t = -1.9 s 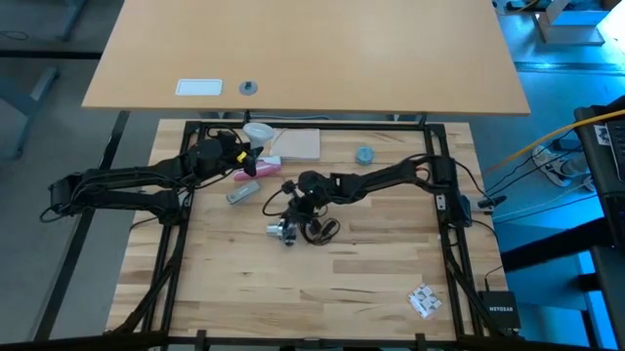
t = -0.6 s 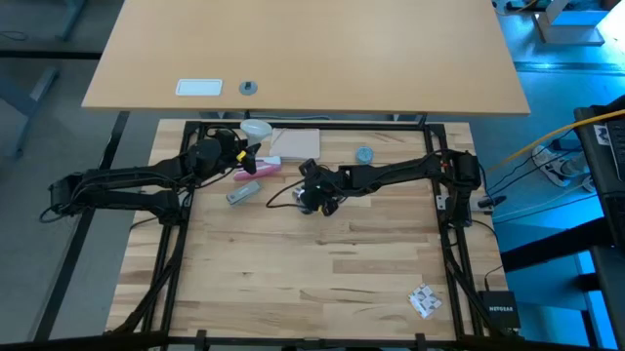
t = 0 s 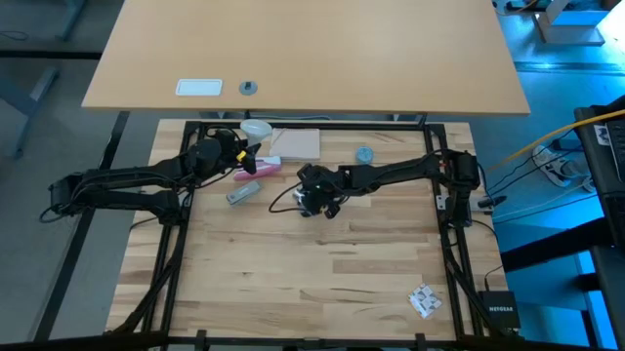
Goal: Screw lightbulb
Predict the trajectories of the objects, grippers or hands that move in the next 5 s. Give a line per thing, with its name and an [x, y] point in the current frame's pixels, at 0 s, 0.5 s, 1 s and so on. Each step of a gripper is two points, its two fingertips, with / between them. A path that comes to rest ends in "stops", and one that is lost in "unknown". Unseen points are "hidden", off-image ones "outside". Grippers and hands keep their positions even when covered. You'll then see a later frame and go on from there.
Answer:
silver lamp socket with black cord: [309, 200] [311, 200] [313, 199] [313, 199] [315, 200] [318, 203] [318, 203] [319, 203] [325, 199] [326, 211] [323, 228]
robot's right gripper: [306, 199]/[300, 192] [310, 199]/[303, 192] [311, 193]/[303, 185] [313, 199]/[305, 193] [310, 198]/[301, 193] [313, 197]/[304, 193] [316, 203]/[306, 199] [313, 202]/[310, 201] [310, 195]/[309, 195] [316, 205]/[316, 205] [309, 224]/[309, 224]

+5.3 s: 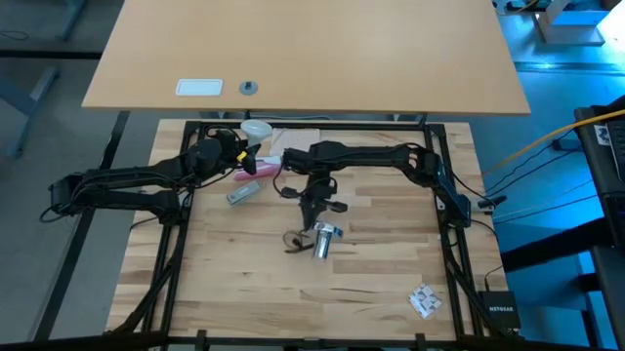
white light bulb: [256, 132] [256, 132] [256, 132] [256, 132] [256, 132] [256, 132] [255, 133] [255, 134] [254, 136] [252, 140] [255, 147]
silver lamp socket with black cord: [318, 239] [316, 242] [333, 251] [324, 245] [316, 240] stops
robot's left gripper: [252, 141]/[259, 145] [252, 141]/[259, 145] [252, 141]/[259, 145] [252, 141]/[259, 145] [252, 141]/[259, 145] [252, 141]/[259, 145] [252, 141]/[259, 145] [251, 144]/[257, 148] [251, 145]/[257, 148] [249, 150]/[255, 153] [249, 153]/[256, 156]
robot's right gripper: [307, 231]/[306, 231] [306, 233]/[306, 233] [324, 242]/[324, 242] [321, 245]/[318, 244] [303, 233]/[298, 231] [296, 219]/[291, 217] [307, 227]/[303, 223] [308, 215]/[304, 211] [321, 221]/[318, 216] [333, 240]/[330, 234] [356, 247]/[356, 241]

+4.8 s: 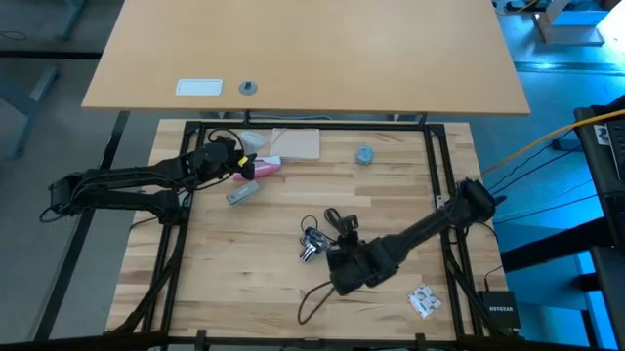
white light bulb: [251, 143] [262, 153] [279, 170] [280, 172] stops
robot's left gripper: [248, 151]/[255, 155] [259, 161]/[265, 164] [276, 176]/[281, 181] [278, 183]/[283, 189] stops
robot's right gripper: [342, 246]/[340, 240] [369, 248]/[370, 243] [388, 219]/[390, 214] [384, 200]/[388, 195] [350, 221]/[353, 216] [332, 242]/[333, 236] [330, 243]/[331, 237] [329, 248]/[330, 242] [329, 246]/[329, 240] [333, 252]/[333, 245] [335, 259]/[334, 245]

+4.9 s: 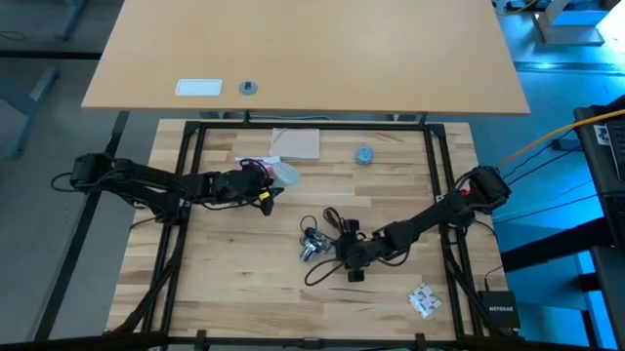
robot's right gripper: [335, 258]/[334, 245] [329, 268]/[327, 252] [328, 266]/[327, 250] [341, 263]/[340, 248] [340, 255]/[339, 241] [330, 248]/[330, 233] [318, 244]/[319, 229] [317, 241]/[319, 226] [318, 241]/[319, 227] [318, 237]/[318, 234] [316, 242]/[316, 242]

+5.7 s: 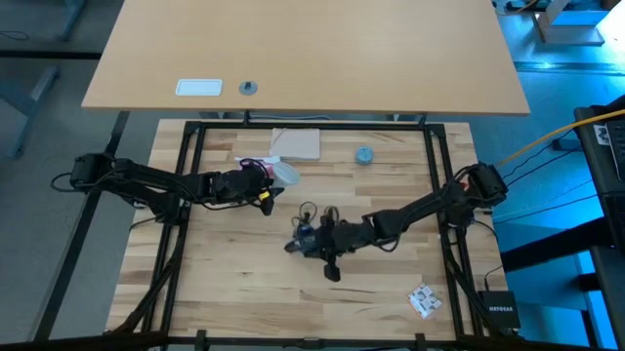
silver lamp socket with black cord: [306, 234] [295, 230] [303, 223] [307, 223] [302, 231] [300, 236] [296, 245] [296, 246] [294, 248] stops
robot's right gripper: [304, 254]/[304, 254] [305, 245]/[305, 245] [315, 236]/[315, 236] [312, 241]/[312, 241] [300, 249]/[300, 247] [298, 265]/[298, 263] [294, 266]/[294, 264] [299, 275]/[297, 271] [294, 277]/[290, 267] [293, 277]/[289, 269] [290, 266]/[285, 257]

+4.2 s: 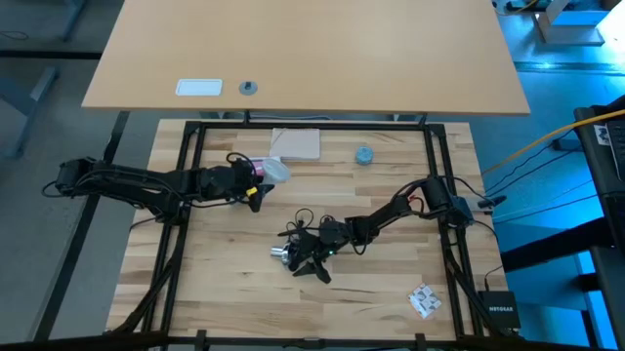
white light bulb: [272, 173] [272, 174] [272, 175] [271, 175] [271, 175] [271, 175] [271, 175] [271, 175] [271, 175] [271, 175] [275, 203]
silver lamp socket with black cord: [293, 248] [293, 249] [292, 251] [292, 251] [293, 254] [294, 261] [296, 255] [299, 238] [302, 220] [309, 217] [309, 207]
robot's left gripper: [268, 179]/[273, 185] [266, 181]/[271, 187] [266, 181]/[271, 187] [266, 181]/[271, 187] [266, 181]/[271, 187] [266, 181]/[271, 187] [266, 181]/[271, 187] [266, 181]/[271, 187] [266, 181]/[271, 187] [266, 181]/[271, 187] [269, 209]/[271, 216]
robot's right gripper: [292, 276]/[289, 267] [293, 276]/[288, 268] [290, 256]/[285, 248] [292, 244]/[287, 236] [294, 244]/[290, 236] [300, 254]/[294, 247] [298, 250]/[295, 245] [295, 243]/[295, 242] [290, 208]/[290, 208] [313, 208]/[313, 208] [314, 193]/[313, 192]

